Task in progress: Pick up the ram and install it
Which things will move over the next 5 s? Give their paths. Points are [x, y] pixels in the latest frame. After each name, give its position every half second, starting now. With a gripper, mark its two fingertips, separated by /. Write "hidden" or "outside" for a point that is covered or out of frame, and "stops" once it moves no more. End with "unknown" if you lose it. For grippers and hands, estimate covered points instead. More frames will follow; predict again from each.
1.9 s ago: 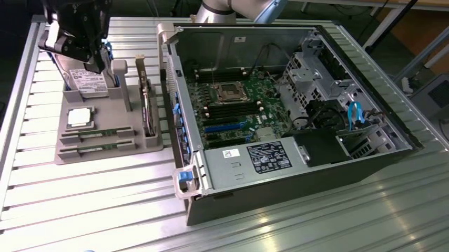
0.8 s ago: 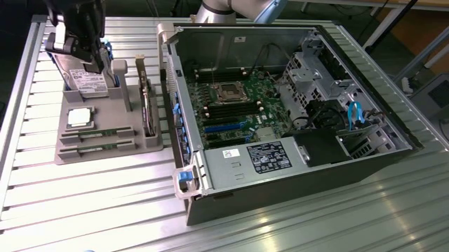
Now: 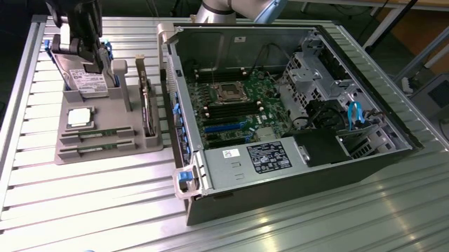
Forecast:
gripper: [74, 77]/[74, 77] [74, 78]/[74, 78] [74, 78]/[74, 78] [74, 78]/[74, 78] [74, 78]/[74, 78] [75, 74]/[73, 83] [74, 78]/[72, 87] [74, 83]/[72, 93] [75, 86]/[73, 96] [76, 89]/[74, 99] [76, 92]/[74, 102]

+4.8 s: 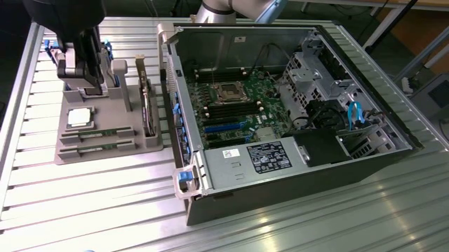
gripper: [76, 91]/[74, 100] [76, 93]/[74, 103] [77, 96]/[75, 105] [77, 97]/[75, 107] [78, 99]/[76, 109] [78, 101]/[76, 111] [79, 103]/[77, 113] [79, 105]/[77, 114] [79, 106]/[77, 116] stops

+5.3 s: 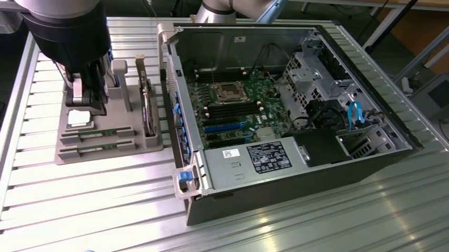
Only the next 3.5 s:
gripper: [80, 111]/[79, 120] [81, 112]/[79, 122] [82, 114]/[80, 124] [82, 117]/[81, 126] [83, 119]/[81, 128] [84, 121]/[82, 130] stops

